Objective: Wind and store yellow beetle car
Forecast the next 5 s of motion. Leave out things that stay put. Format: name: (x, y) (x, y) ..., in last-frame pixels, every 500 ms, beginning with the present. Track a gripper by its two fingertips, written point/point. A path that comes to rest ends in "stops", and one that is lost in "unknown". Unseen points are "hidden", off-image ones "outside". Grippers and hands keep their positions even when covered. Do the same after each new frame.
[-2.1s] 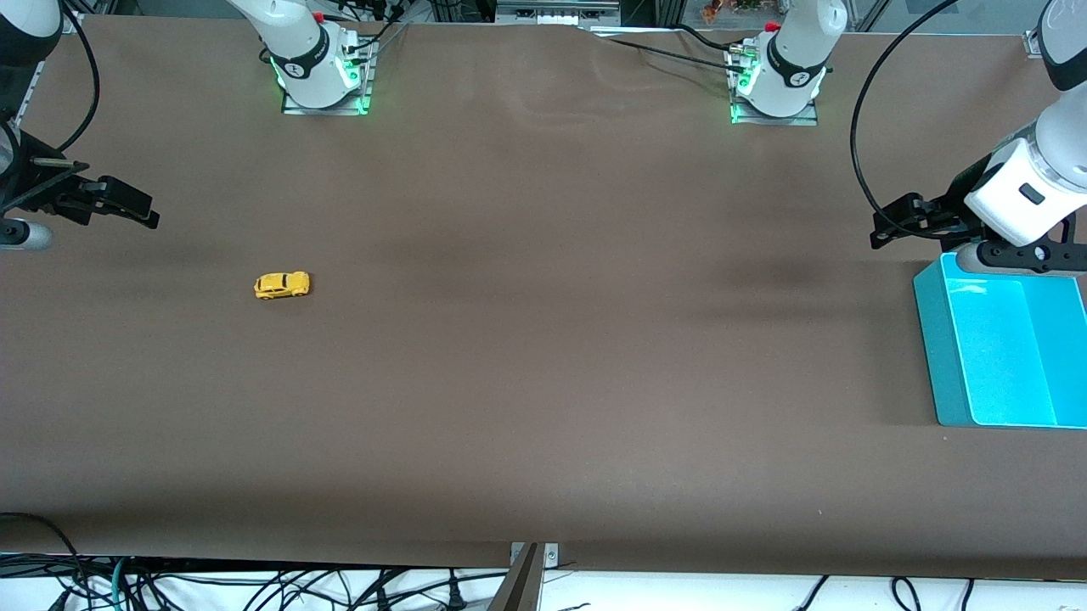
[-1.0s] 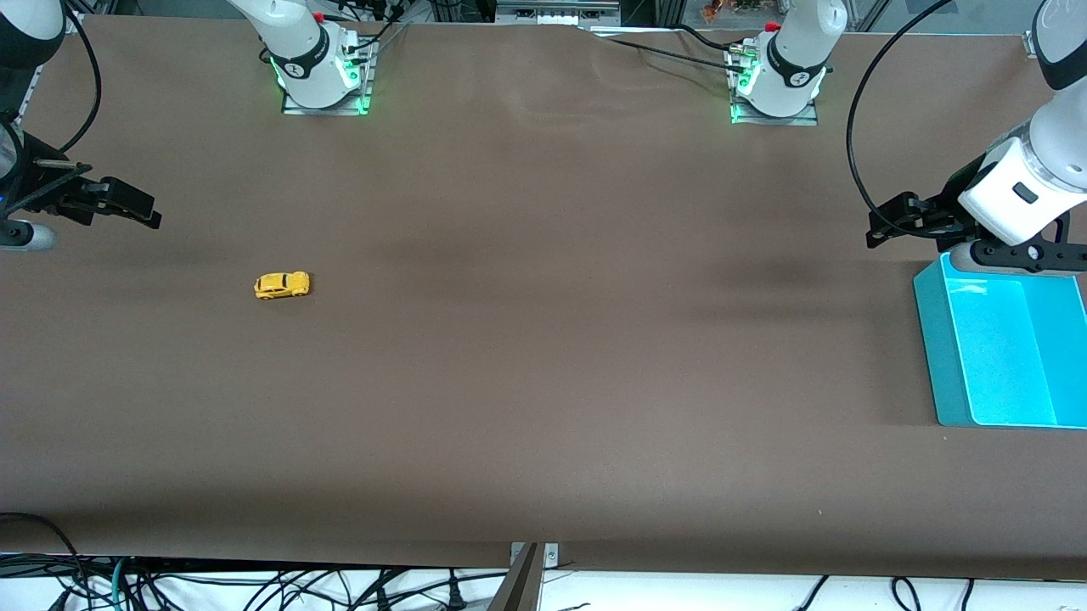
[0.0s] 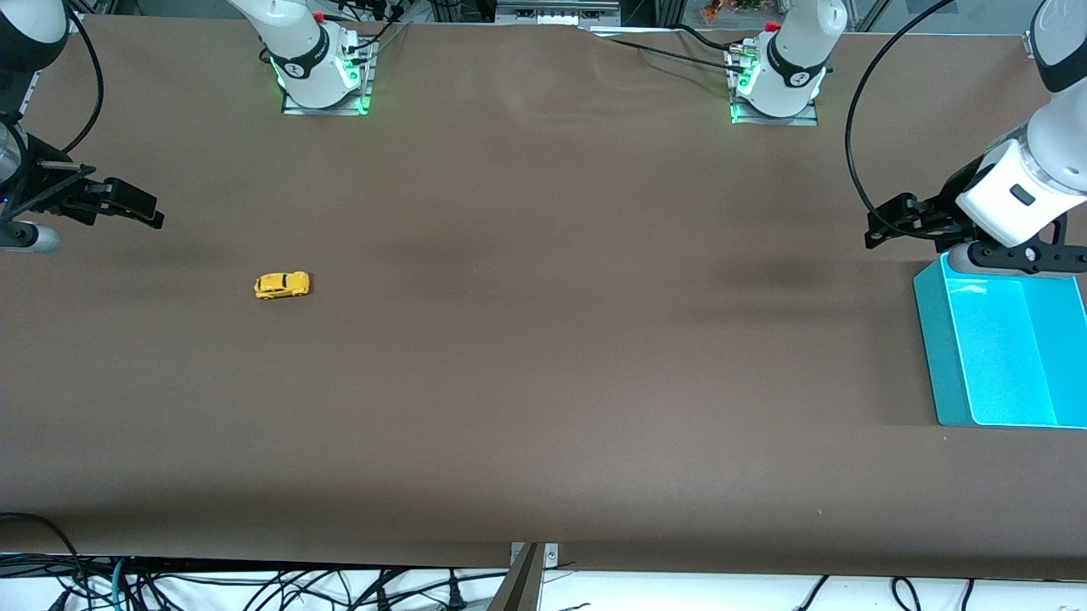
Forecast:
robot's right gripper: (96, 219)/(157, 222) (100, 218)/(160, 221) (134, 221)/(194, 220) (176, 242)/(230, 223) (227, 271)/(267, 242) (252, 302)/(266, 259) (273, 306)/(275, 265) (281, 294)/(280, 274) (287, 295)/(287, 275) (287, 294)/(288, 274) (256, 293)/(258, 273)

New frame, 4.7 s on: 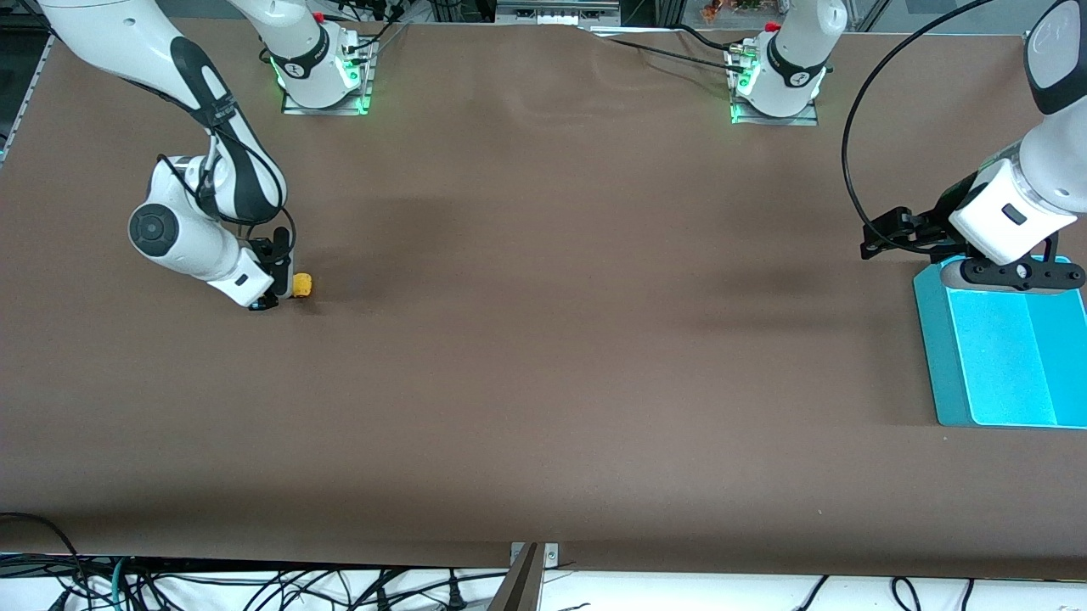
yellow beetle toy car: (285, 285) (248, 282) (211, 278) (183, 275) (190, 274) (269, 289) (465, 330) (706, 377) (859, 404) (907, 412) (907, 412)
robot's left gripper: (866, 251)/(929, 255) (866, 251)/(929, 255) (865, 251)/(928, 255) (863, 251)/(926, 255) (861, 251)/(924, 255) (861, 251)/(924, 255) (860, 250)/(923, 256) (854, 248)/(917, 259) (848, 246)/(906, 272) (870, 251)/(911, 295) (910, 282)/(936, 332)
robot's right gripper: (282, 294)/(283, 274) (240, 292)/(241, 272) (196, 287)/(198, 267) (174, 283)/(177, 263) (173, 280)/(176, 256) (171, 289)/(173, 246) (187, 316)/(191, 271) (202, 327)/(208, 281) (198, 332)/(205, 286) (184, 346)/(203, 297) (154, 322)/(196, 279)

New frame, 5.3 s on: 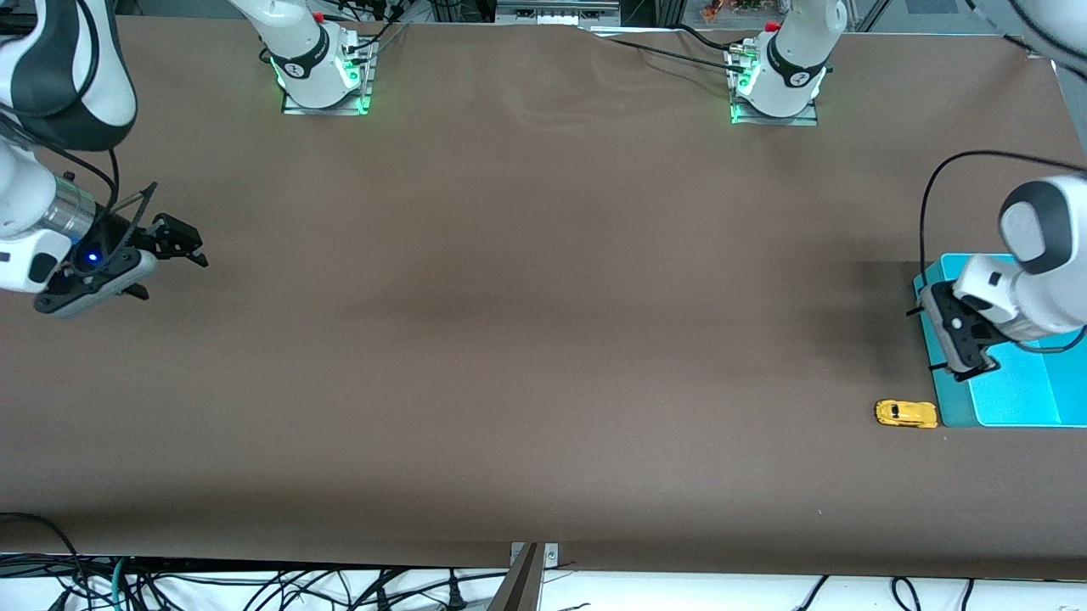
yellow beetle toy car: (907, 412) (907, 412) (907, 412) (907, 412) (907, 412) (907, 413) (908, 413) (926, 378) (994, 337) (996, 328) (985, 334)
robot's left gripper: (914, 315)/(935, 364) (901, 357)/(918, 403) (913, 374)/(932, 419) (903, 390)/(922, 435) (900, 396)/(920, 440) (895, 404)/(908, 433) (895, 406)/(907, 429) (909, 365)/(921, 391) (992, 322)/(1000, 348) (984, 320)/(988, 344) (964, 324)/(969, 347)
robot's right gripper: (147, 291)/(200, 262) (103, 236)/(160, 230) (66, 189)/(129, 188) (75, 218)/(136, 230) (79, 236)/(142, 237) (81, 233)/(143, 236) stops

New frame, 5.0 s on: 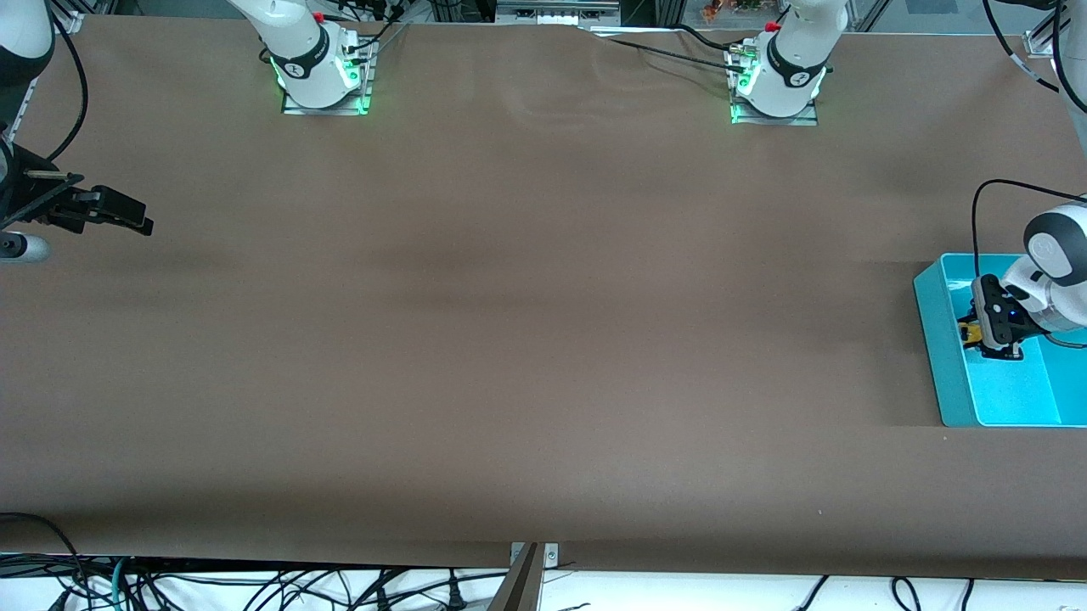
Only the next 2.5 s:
robot's left gripper: (964, 324)/(970, 347) (962, 324)/(968, 346) (986, 302)/(997, 347) (985, 274)/(1016, 320) (939, 264)/(998, 292) (886, 227)/(952, 239)
robot's right gripper: (85, 226)/(146, 228) (84, 227)/(146, 228) (60, 226)/(123, 224) stops

